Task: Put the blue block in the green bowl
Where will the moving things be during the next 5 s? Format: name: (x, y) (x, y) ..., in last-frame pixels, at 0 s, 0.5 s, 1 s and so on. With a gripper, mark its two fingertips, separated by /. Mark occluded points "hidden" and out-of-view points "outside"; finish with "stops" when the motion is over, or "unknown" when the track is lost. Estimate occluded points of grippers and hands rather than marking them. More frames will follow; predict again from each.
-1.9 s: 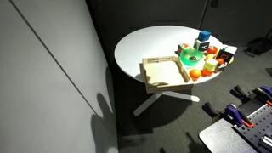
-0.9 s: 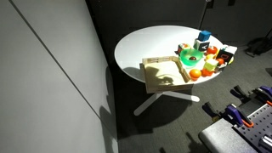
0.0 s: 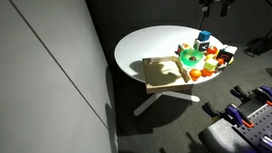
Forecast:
gripper: (224, 16)/(208, 18) (224, 17)/(208, 18) (222, 20)/(206, 21) (213, 27)/(198, 28) (205, 25)/(191, 25) (204, 21)/(191, 20) (204, 18)/(191, 17) (205, 20)/(191, 20) (207, 21)/(194, 22) (208, 26)/(194, 27) (210, 28)/(196, 29)

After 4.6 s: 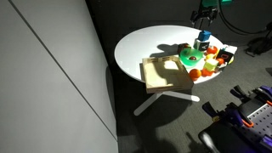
blue block: (204, 36) (204, 36) (204, 36) (204, 36) (204, 36) (204, 36) (204, 36) (205, 36) (203, 36) (199, 37) (195, 38)
gripper: (208, 26)/(195, 28) (210, 28)/(197, 29) (212, 30)/(199, 31) (212, 31)/(199, 33) (212, 31)/(199, 33) (211, 31)/(199, 33) (212, 30)/(199, 33) (212, 32)/(201, 35) (208, 35)/(201, 37) (203, 34)/(197, 35) (199, 37)/(193, 38)

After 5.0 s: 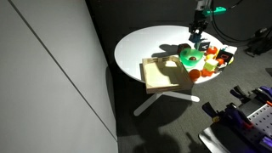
blue block: (195, 38) (194, 44) (189, 48) (189, 51) (188, 53) (188, 55) stops
gripper: (199, 37)/(193, 38) (197, 42)/(192, 43) (193, 47)/(188, 49) (191, 50)/(184, 52) (194, 47)/(185, 50) (196, 45)/(187, 48) (197, 44)/(189, 47) (197, 45)/(188, 48) (198, 46)/(188, 49) (204, 44)/(192, 48) (211, 43)/(199, 48)

